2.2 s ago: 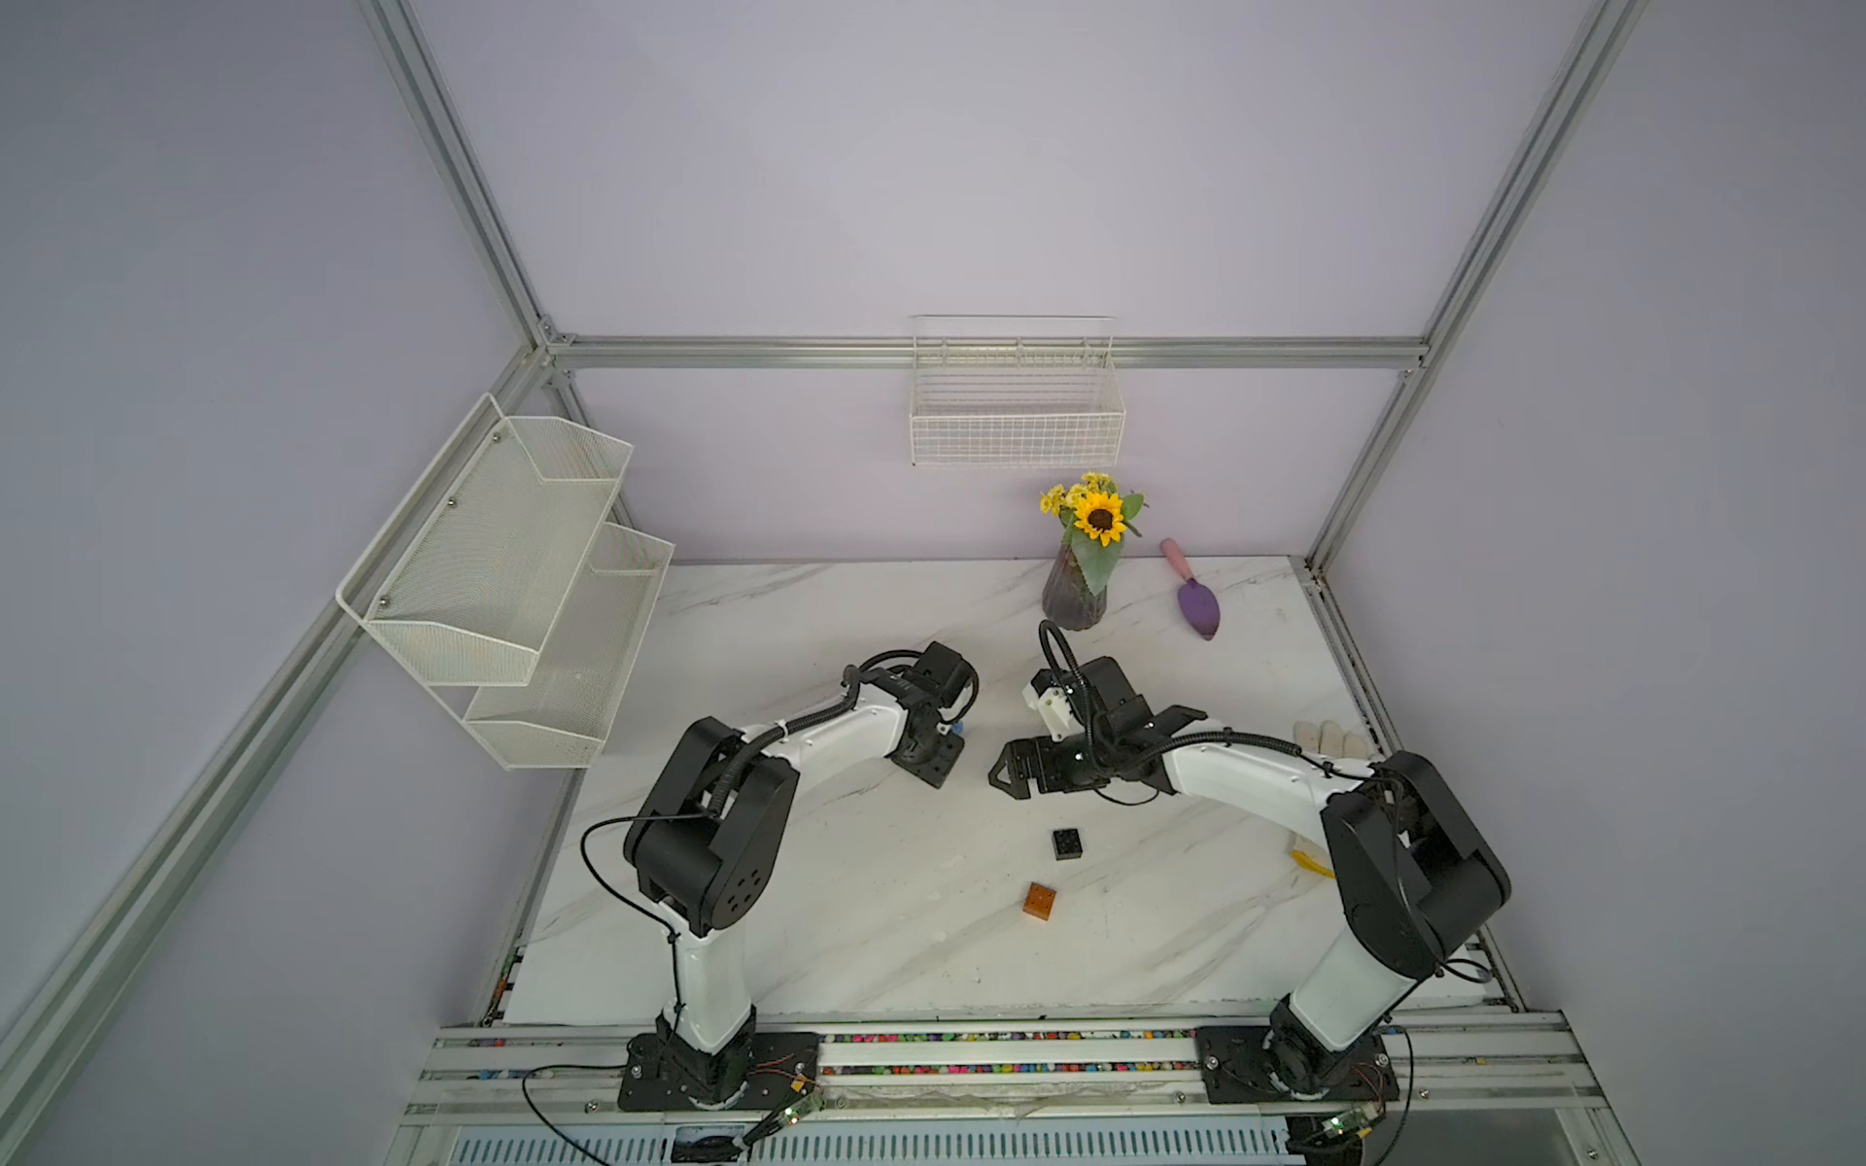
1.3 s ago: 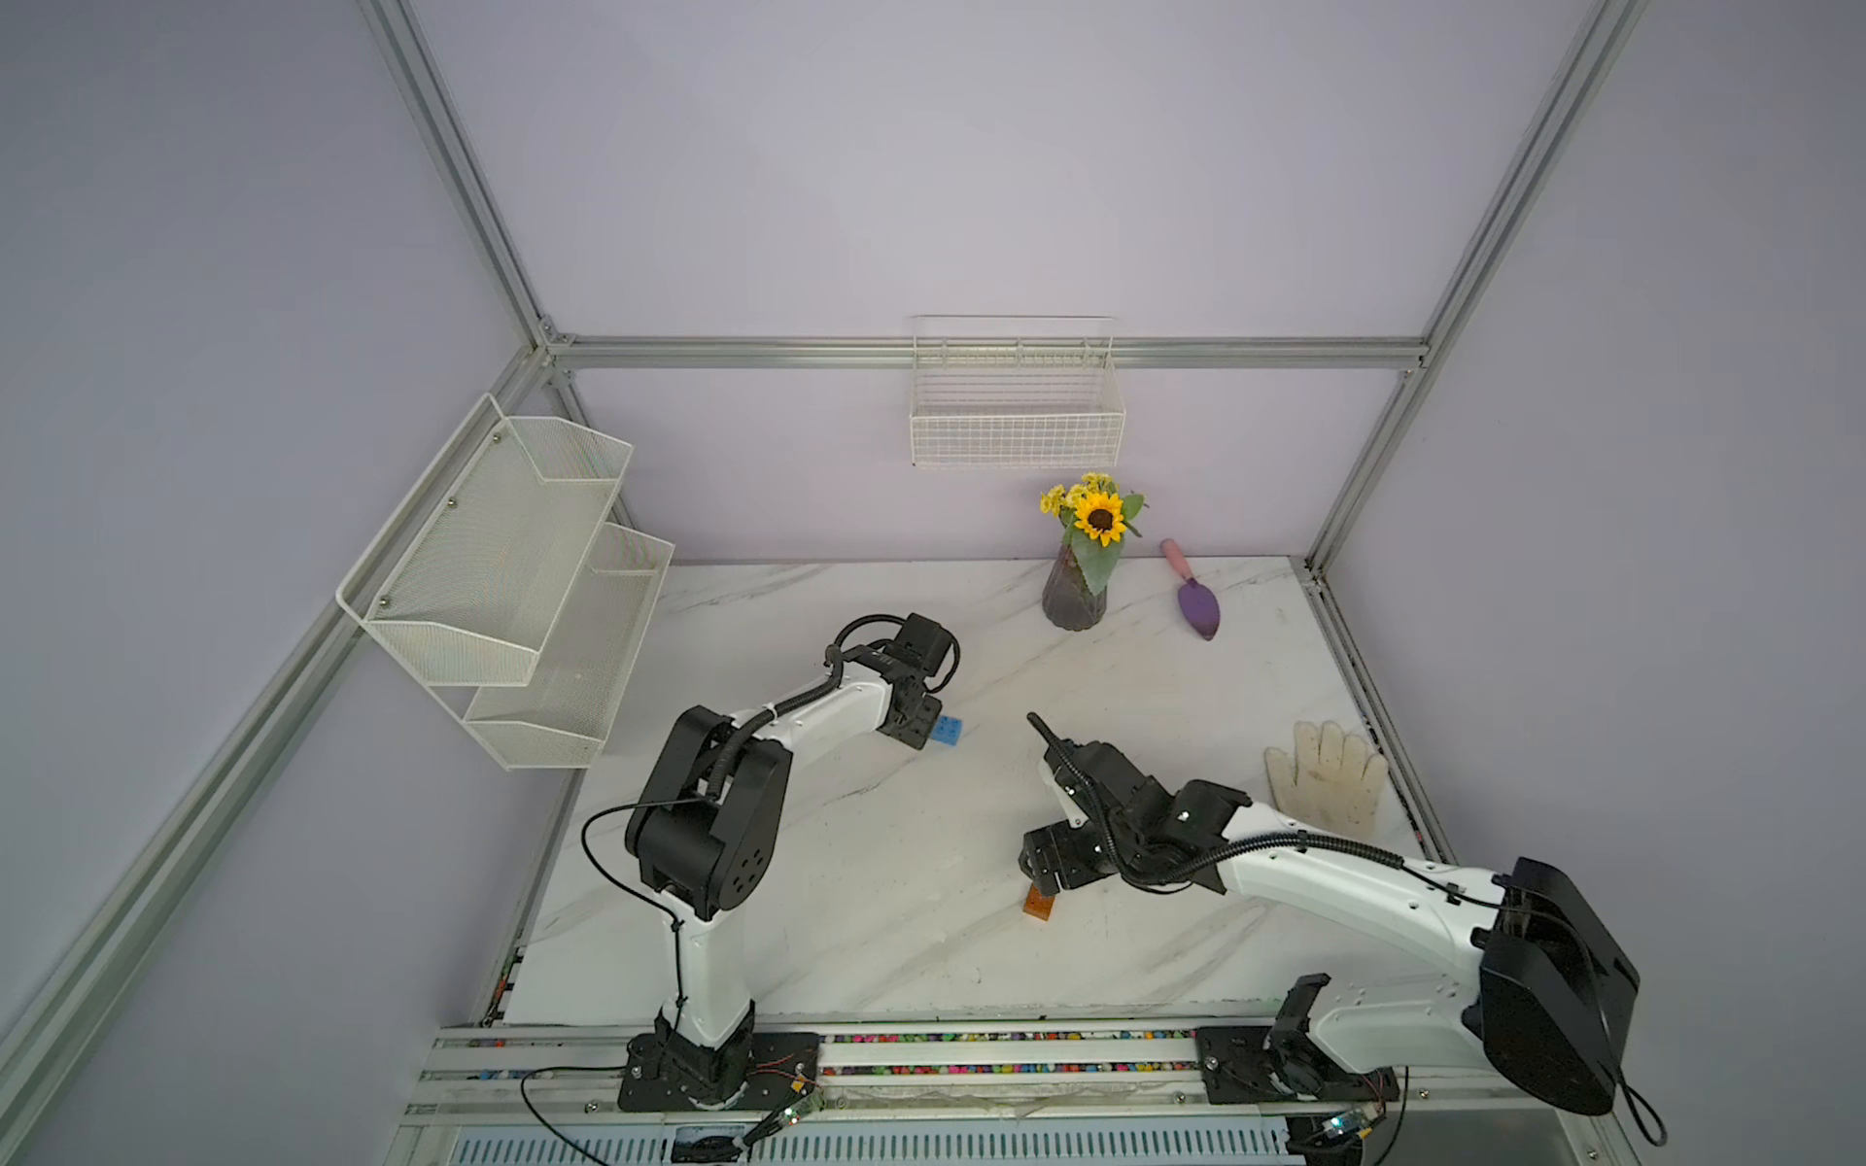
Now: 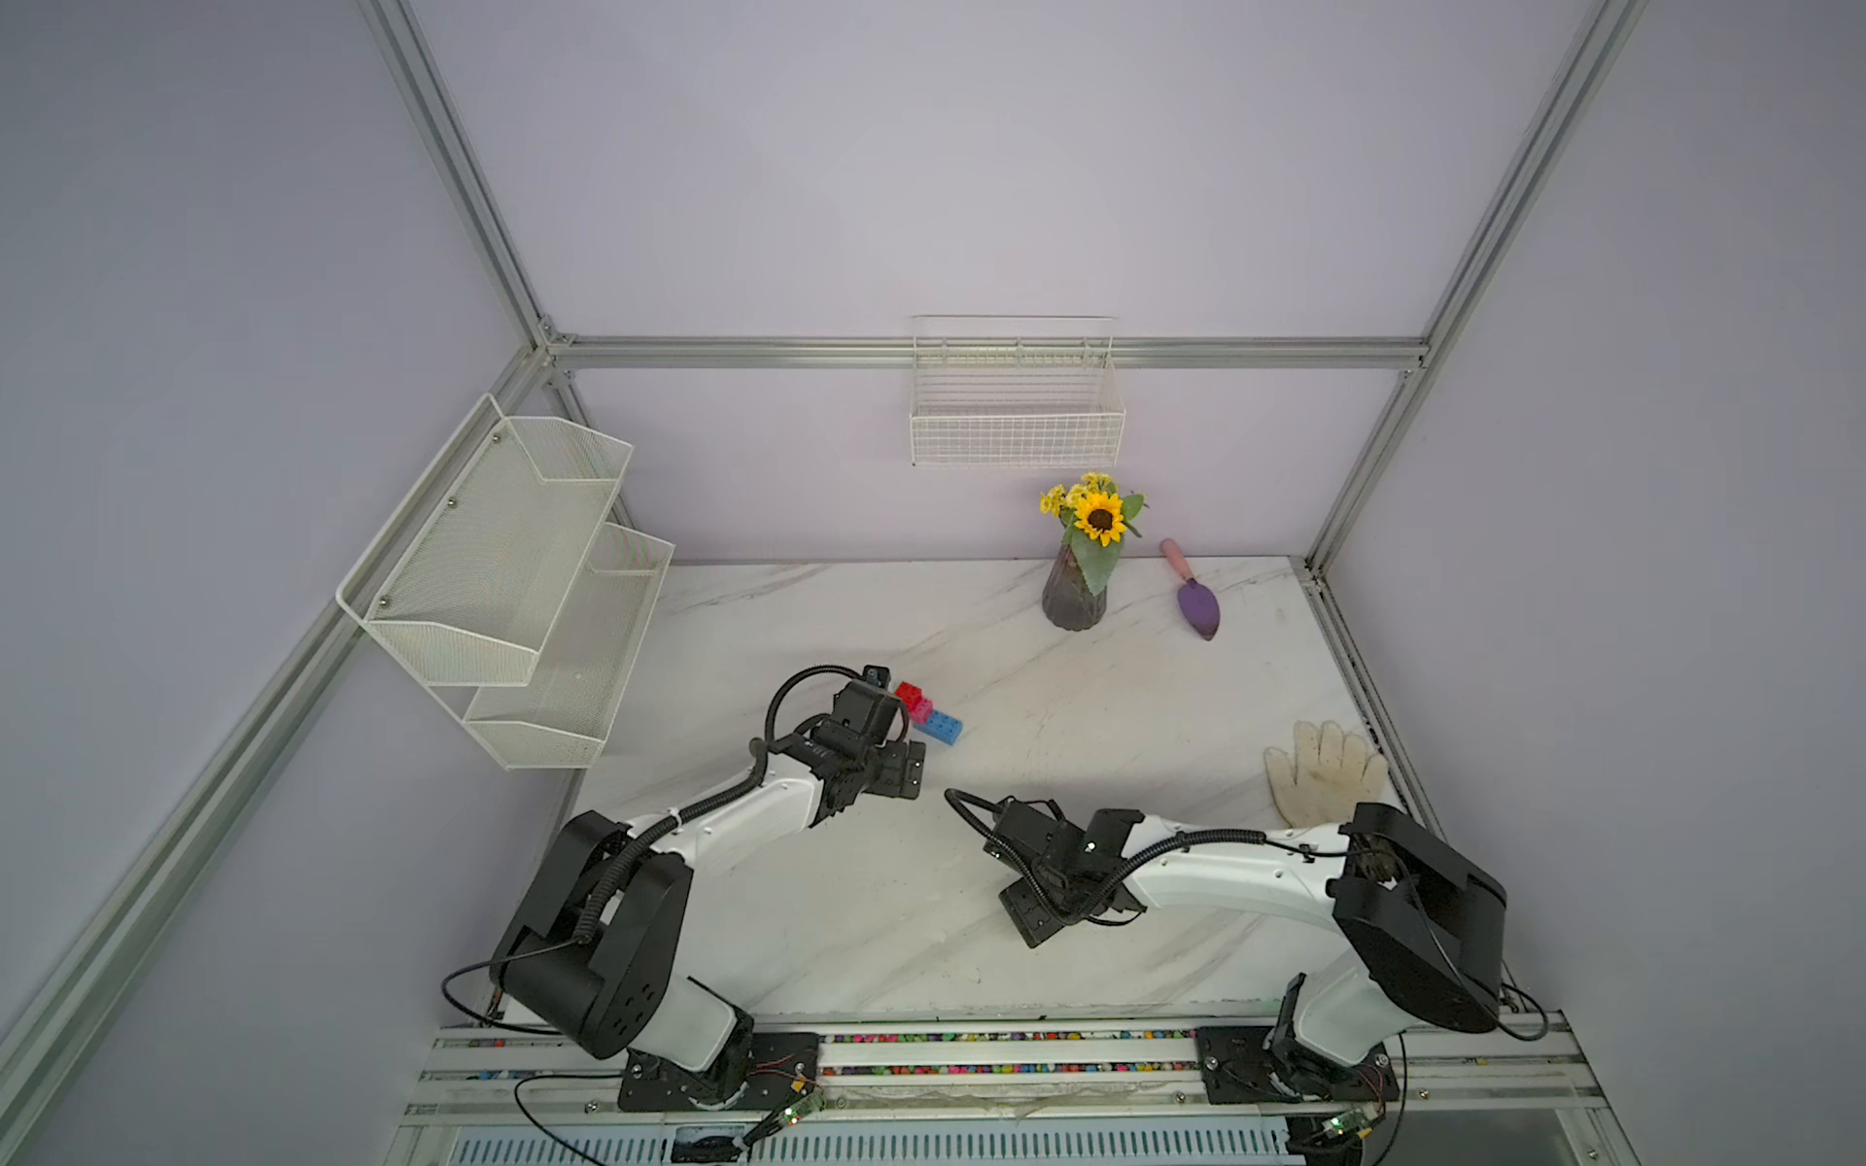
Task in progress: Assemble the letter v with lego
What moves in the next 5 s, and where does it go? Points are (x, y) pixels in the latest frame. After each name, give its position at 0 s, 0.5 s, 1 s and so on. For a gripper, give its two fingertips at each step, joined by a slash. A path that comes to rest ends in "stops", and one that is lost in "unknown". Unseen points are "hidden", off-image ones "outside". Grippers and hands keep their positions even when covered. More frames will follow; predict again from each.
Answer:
robot's left gripper: (844, 751)/(913, 762) (846, 783)/(916, 790) (854, 785)/(925, 790) (851, 801)/(922, 807) (851, 808)/(922, 814) (854, 809)/(926, 816) (855, 811)/(927, 820) (858, 812)/(929, 822) (908, 821)/(976, 838) (931, 833)/(994, 858) (933, 837)/(996, 863)
robot's right gripper: (1017, 916)/(1061, 887) (1022, 908)/(1050, 890) (1025, 899)/(1043, 887) (1013, 901)/(1054, 878) (1024, 906)/(1062, 883) (1026, 904)/(1058, 883) (1019, 901)/(1049, 880) (1026, 899)/(1048, 884) (1056, 816)/(1081, 810) (1059, 839)/(1084, 836) (1063, 853)/(1088, 851)

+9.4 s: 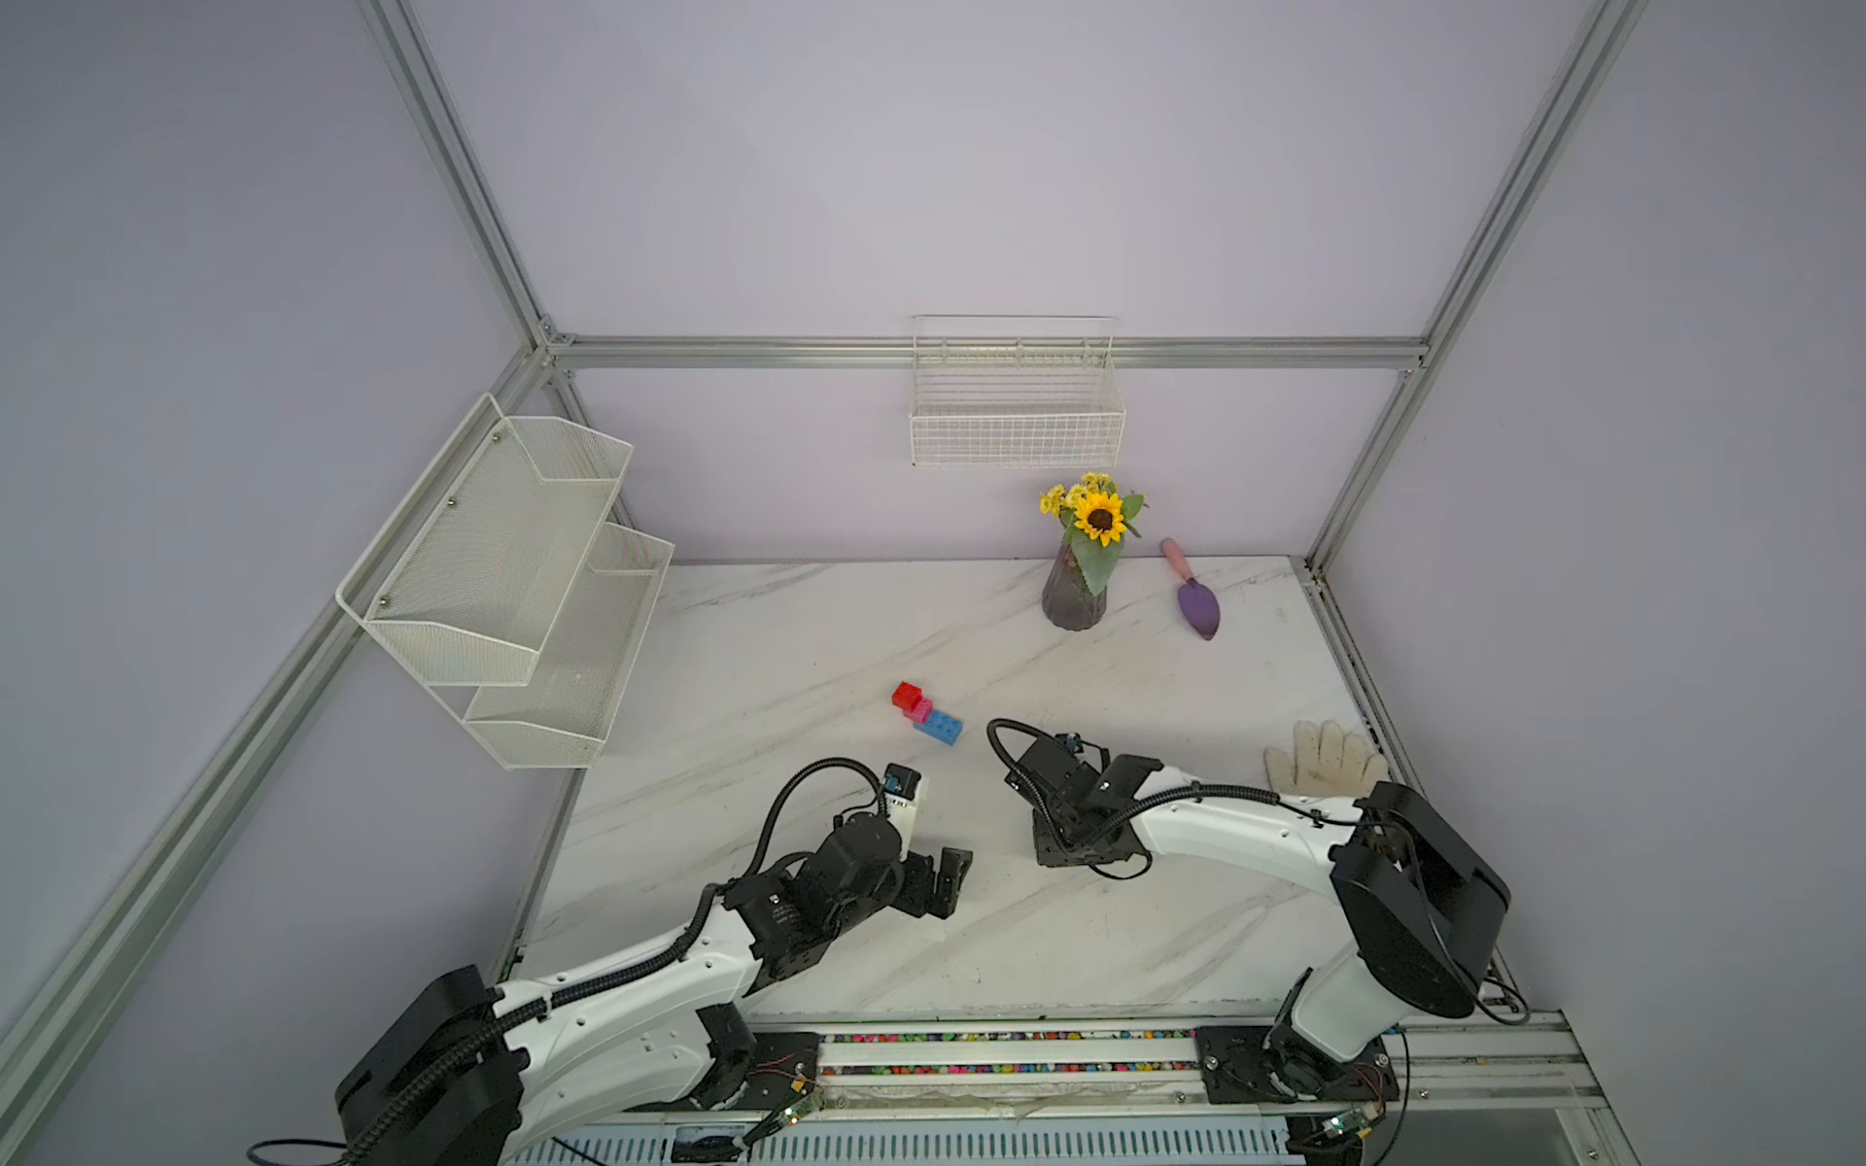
robot's left gripper: (904, 833)/(971, 858) (900, 834)/(967, 858) (891, 830)/(960, 850) (880, 830)/(950, 848) (877, 831)/(948, 848) (873, 833)/(944, 850) (869, 834)/(941, 850) (867, 831)/(939, 846) (862, 830)/(934, 844) stops
robot's right gripper: (1055, 851)/(1080, 850) (1039, 844)/(1064, 842) (1017, 832)/(1039, 823) (1004, 828)/(1026, 817) (1003, 825)/(1026, 820) (1001, 830)/(1024, 824) (990, 828)/(1013, 821) stops

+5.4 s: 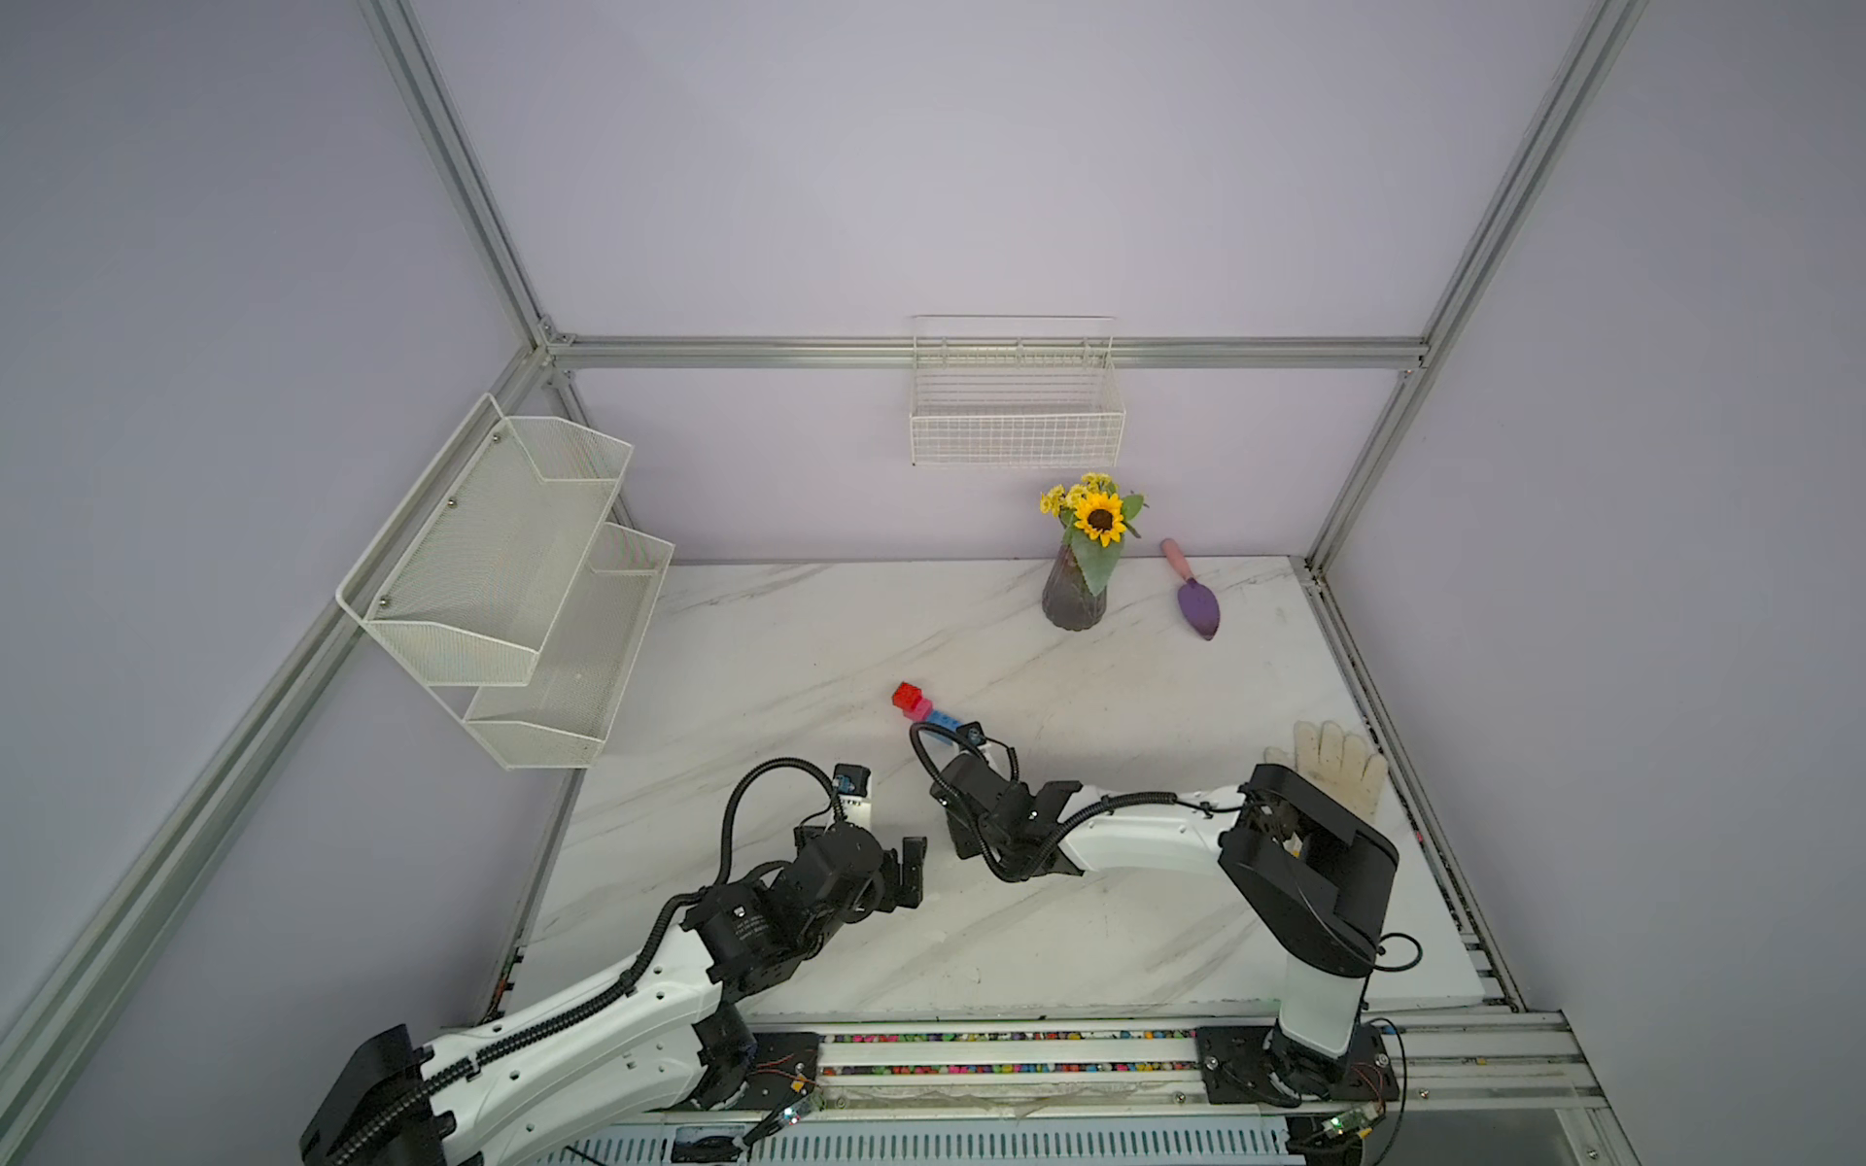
orange lego brick: hidden hidden hidden hidden (1003, 877) hidden hidden hidden hidden hidden (1058, 845)
robot's right gripper: (967, 826)/(990, 819) (969, 832)/(992, 824) (977, 840)/(1000, 831) (978, 850)/(1008, 839) (974, 852)/(1011, 838) (1011, 868)/(1056, 848) (1024, 875)/(1069, 856) (1043, 897)/(1081, 889) (1049, 885)/(1084, 881) (1054, 890)/(1081, 886) (1037, 860)/(1060, 860)

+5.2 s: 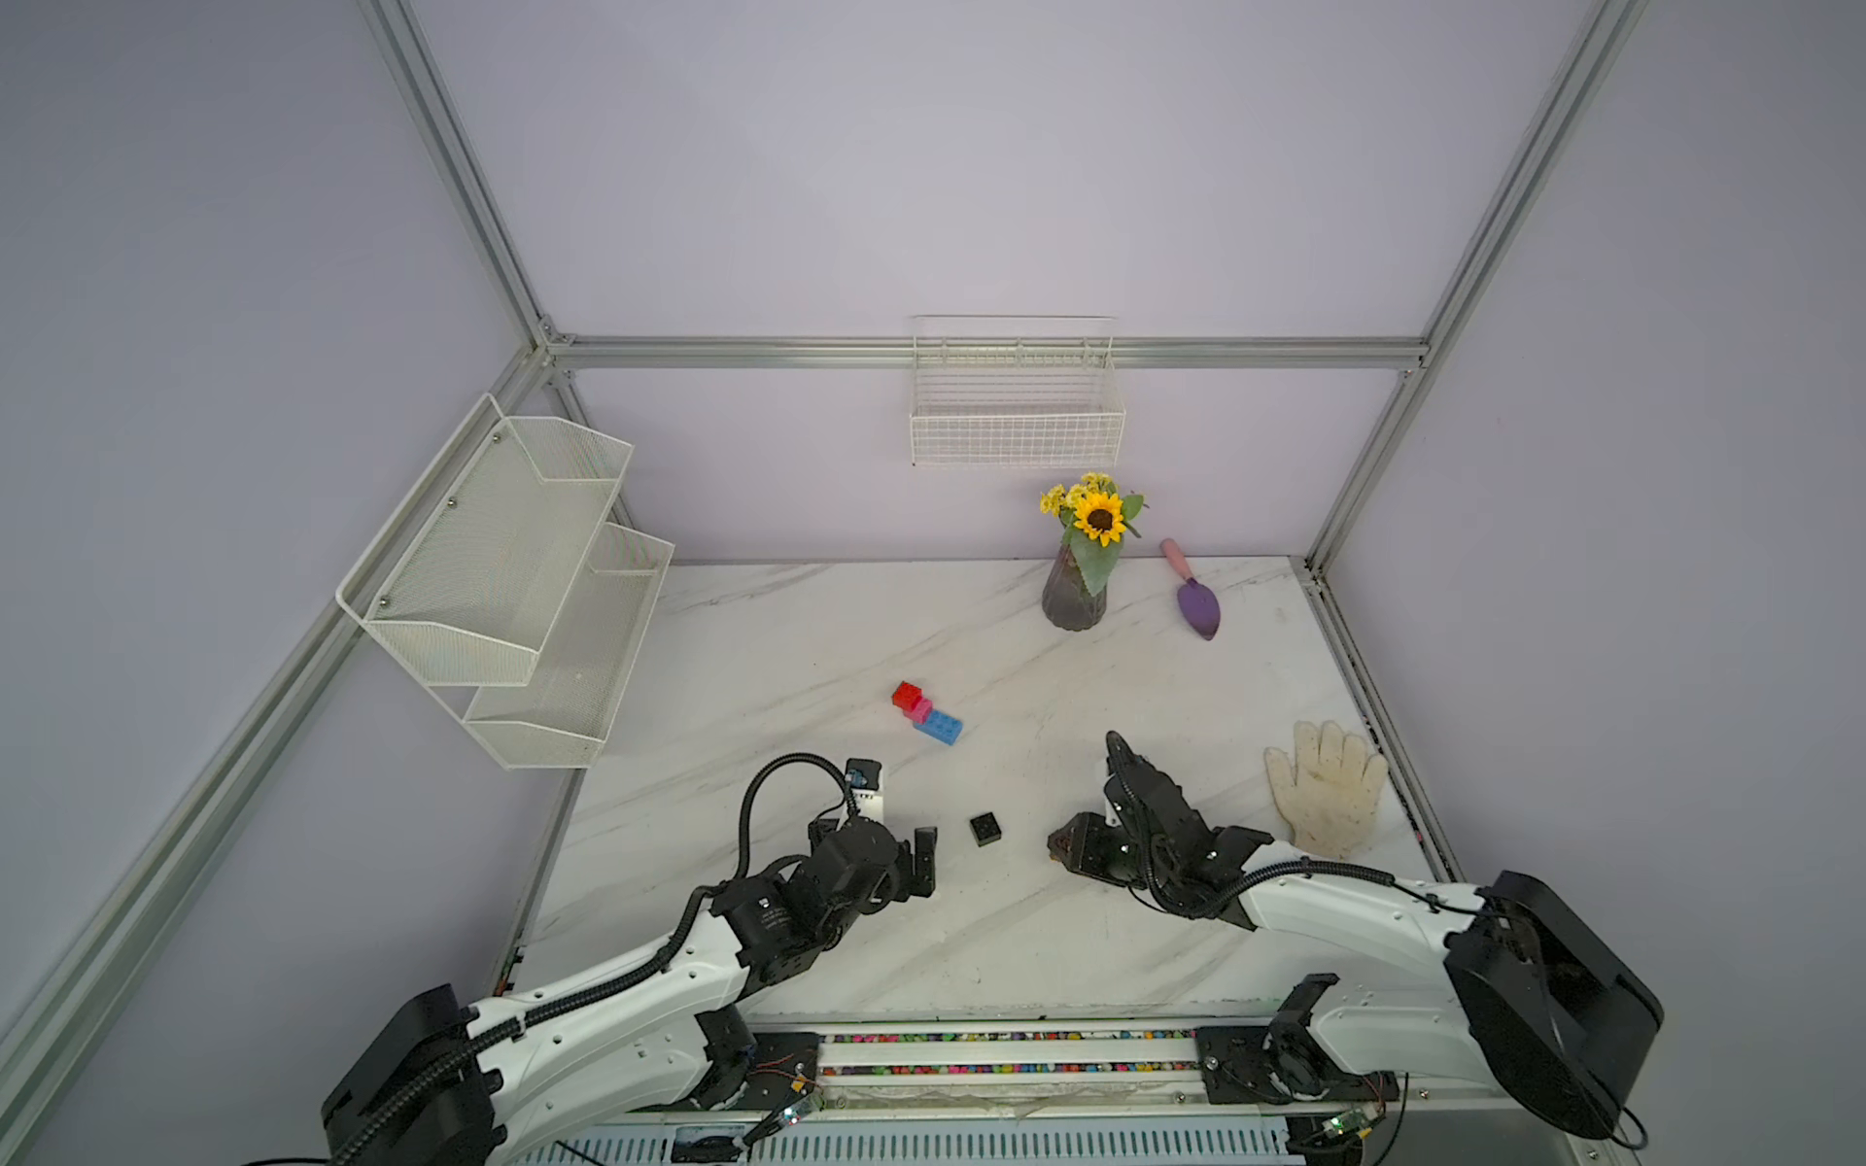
orange lego brick: (1058, 845) (1020, 813) (997, 793) (997, 793) (997, 793) hidden hidden hidden hidden hidden hidden
robot's left gripper: (862, 822)/(936, 832) (878, 819)/(950, 829) (885, 813)/(956, 823) (913, 788)/(984, 802) (870, 778)/(942, 779) (859, 779)/(929, 776) (860, 785)/(928, 782) stops
robot's right gripper: (1049, 843)/(1069, 850) (1022, 799)/(1030, 819) (1037, 770)/(1047, 803) (1024, 735)/(1082, 732) (998, 778)/(1042, 757) (985, 804)/(1022, 778) (981, 810)/(1014, 783) (988, 804)/(1016, 781) stops

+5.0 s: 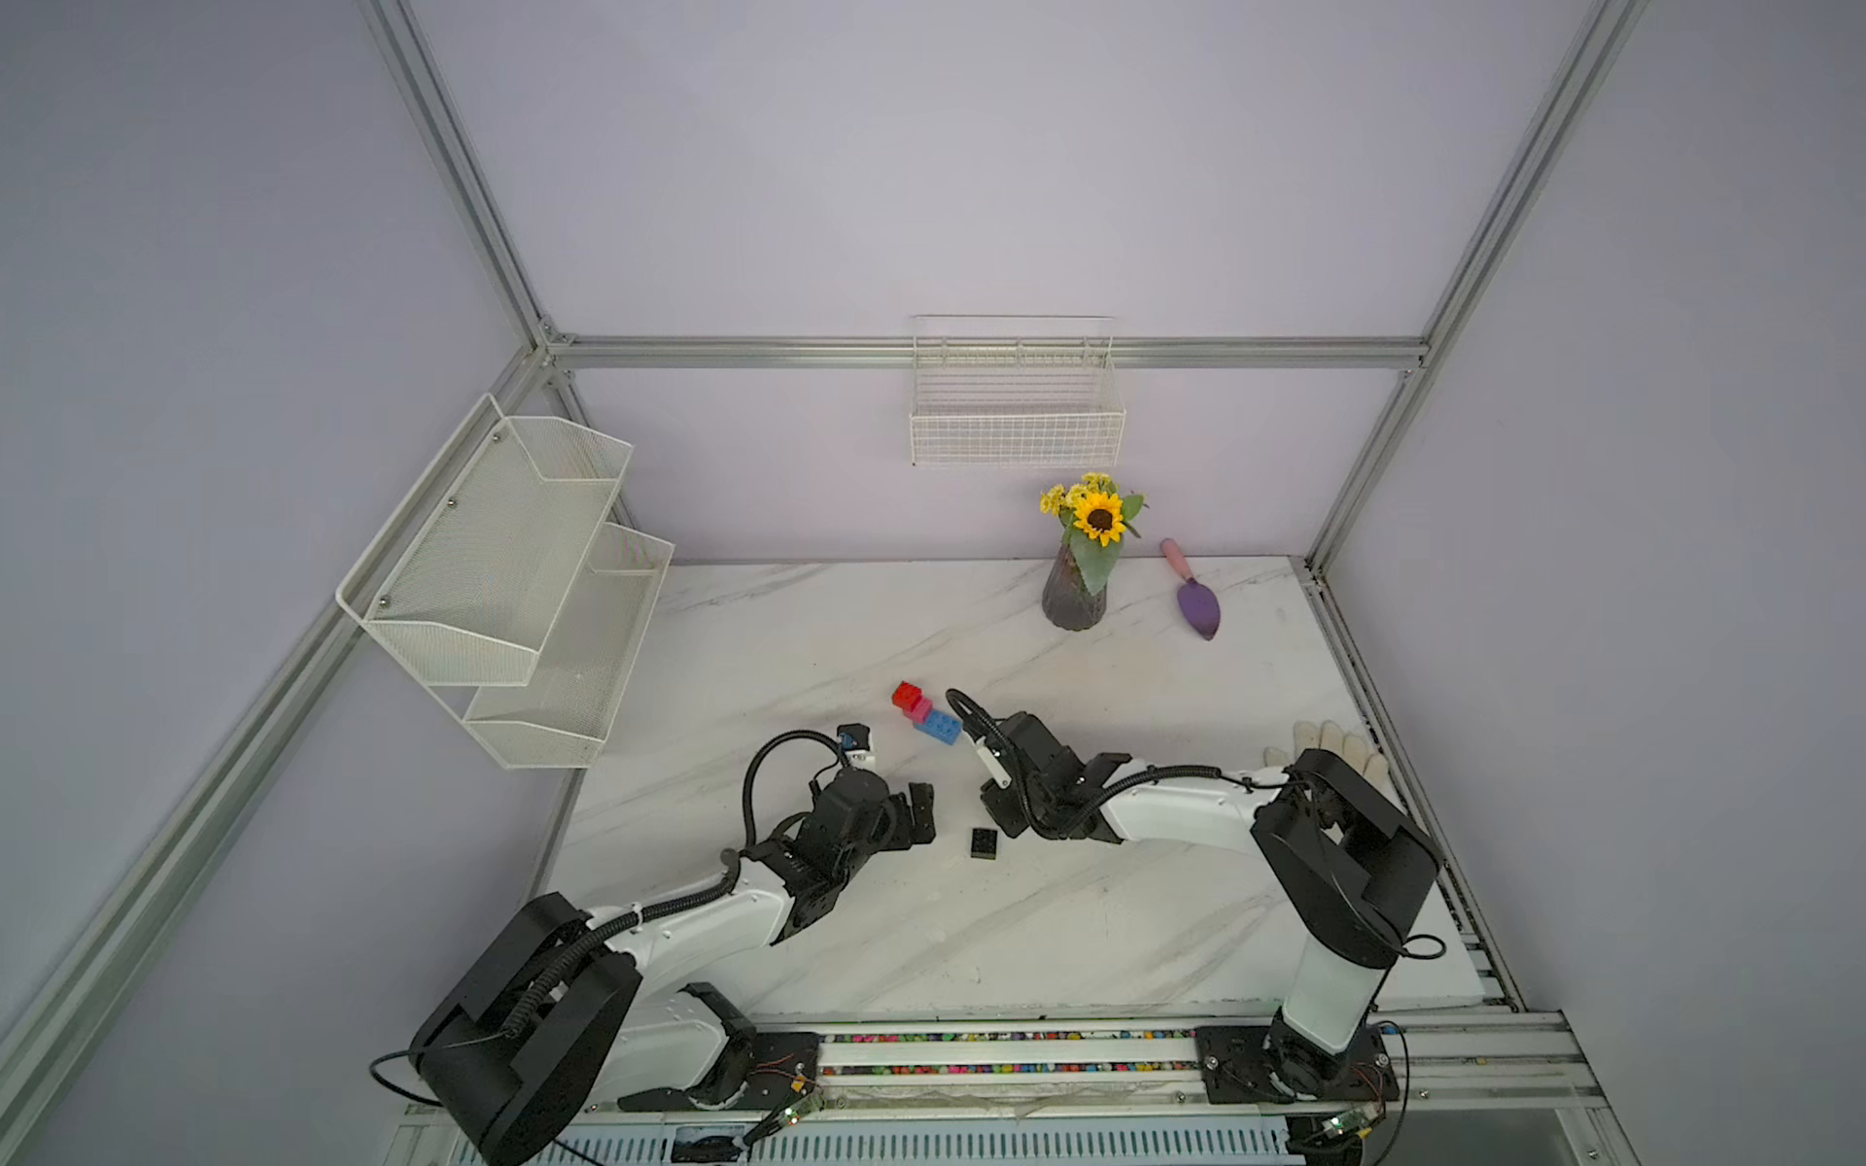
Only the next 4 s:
robot's left gripper: (863, 794)/(931, 790) (864, 795)/(931, 791) (875, 788)/(941, 784) (886, 774)/(950, 771) (887, 768)/(950, 764) (895, 742)/(958, 735) (891, 699)/(952, 687) stops
robot's right gripper: (988, 794)/(1007, 778) (975, 788)/(993, 775) (1015, 758)/(1027, 764) (1037, 723)/(1036, 753) (1038, 721)/(1040, 747) (996, 677)/(1034, 675) (977, 719)/(1018, 704) stops

